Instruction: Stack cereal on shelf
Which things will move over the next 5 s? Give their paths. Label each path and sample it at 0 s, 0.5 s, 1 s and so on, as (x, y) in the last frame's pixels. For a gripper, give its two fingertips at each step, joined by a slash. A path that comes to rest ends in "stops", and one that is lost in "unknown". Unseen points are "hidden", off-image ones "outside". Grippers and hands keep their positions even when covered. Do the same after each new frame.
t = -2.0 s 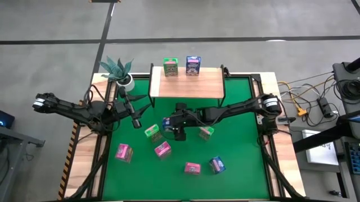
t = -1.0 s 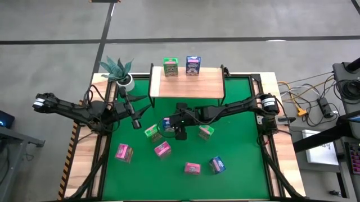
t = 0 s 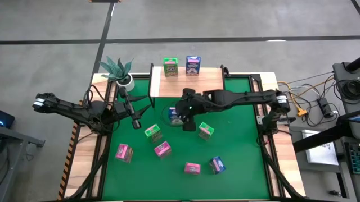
blue cereal box: (176, 116) (187, 94) (191, 82) (191, 80) (191, 79) stops
robot's right gripper: (178, 115)/(178, 108) (189, 92)/(190, 85) (193, 80)/(194, 74) (192, 78)/(193, 72) (193, 78)/(194, 72) (193, 79)/(194, 70) (190, 81)/(191, 73) (191, 93)/(191, 92) (191, 88)/(191, 88) (192, 84)/(192, 84) (191, 84)/(191, 84)

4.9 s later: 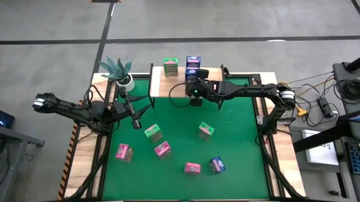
robot's left gripper: (148, 97)/(151, 104) (148, 97)/(151, 104) (148, 97)/(151, 104) (148, 97)/(151, 104) (148, 97)/(151, 104) (148, 97)/(151, 104) (148, 97)/(151, 104) (148, 97)/(151, 104) (152, 103)/(153, 110) (159, 118)/(158, 124) (163, 144)/(163, 151)
robot's right gripper: (192, 84)/(192, 84) (186, 82)/(186, 82) (187, 77)/(187, 77) (189, 83)/(189, 83) (189, 84)/(189, 84) (190, 83)/(190, 83) (190, 82)/(190, 82) (189, 87)/(189, 87) (191, 98)/(191, 98) (193, 102)/(193, 102) (193, 105)/(193, 105)

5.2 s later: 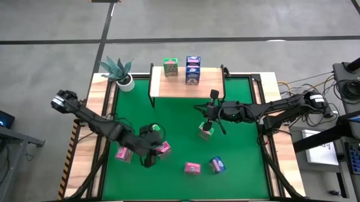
pink cereal box: (163, 150) (163, 150) (163, 150) (166, 149) (179, 130) (195, 101) (203, 88) (207, 86) stops
robot's left gripper: (162, 146)/(162, 153) (160, 143)/(163, 154) (158, 144)/(161, 153) (160, 145)/(162, 151) (173, 130)/(174, 137) (187, 96)/(190, 103) (195, 86)/(198, 91) (196, 80)/(199, 86) (202, 82)/(205, 87) stops
robot's right gripper: (193, 106)/(193, 106) (195, 113)/(195, 113) (195, 114)/(195, 114) (196, 119)/(196, 119) (205, 120)/(205, 120) (215, 119)/(215, 119) (219, 118)/(219, 118) stops

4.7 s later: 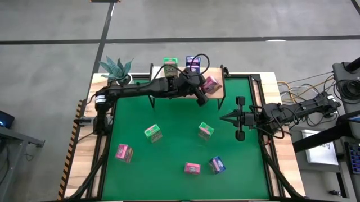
pink cereal box: (211, 85) (206, 86) (205, 88) (204, 89) (204, 89) (204, 89) (204, 89) (204, 89) (205, 88) (210, 77) (211, 67)
robot's left gripper: (204, 82)/(207, 87) (203, 81)/(208, 88) (204, 81)/(208, 88) (202, 83)/(205, 92) (186, 98)/(188, 108) (170, 99)/(172, 109) stops
robot's right gripper: (220, 118)/(220, 118) (220, 118)/(220, 118) (220, 118)/(220, 118) (219, 113)/(219, 113) (209, 101)/(209, 101) (207, 82)/(207, 82) (205, 87)/(204, 77) (205, 89)/(204, 78) (205, 88)/(205, 80) (213, 77)/(214, 69) (212, 65)/(214, 59)

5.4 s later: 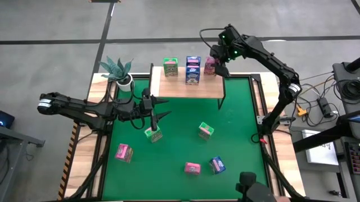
robot's left gripper: (168, 101)/(171, 110) (168, 101)/(171, 110) (168, 101)/(171, 110) (168, 101)/(171, 110) (168, 101)/(171, 110) (168, 101)/(171, 110) (168, 101)/(171, 110) (168, 101)/(171, 110) (169, 101)/(171, 111) (169, 111)/(170, 121) (159, 123)/(160, 132)
robot's right gripper: (211, 66)/(212, 59) (211, 65)/(212, 58) (211, 66)/(211, 59) (211, 66)/(211, 59) (210, 66)/(211, 58) (210, 61)/(212, 52) (211, 67)/(211, 65) (215, 65)/(215, 65) (214, 67)/(214, 67) (205, 89)/(205, 88) (206, 111)/(206, 110)

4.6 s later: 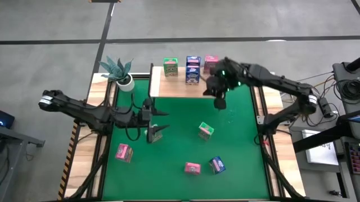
green cereal box: (154, 133) (154, 133) (154, 133) (154, 133) (155, 133) (156, 130) (162, 114) (169, 87) (172, 78) stops
robot's left gripper: (169, 115)/(169, 125) (156, 124)/(158, 132) (151, 124)/(154, 133) (150, 125)/(154, 134) (151, 126)/(153, 132) (154, 125)/(156, 131) (158, 109)/(158, 117) (168, 79)/(168, 86) (172, 72)/(173, 78) stops
robot's right gripper: (203, 94)/(203, 94) (206, 114)/(206, 113) (205, 119)/(205, 119) stops

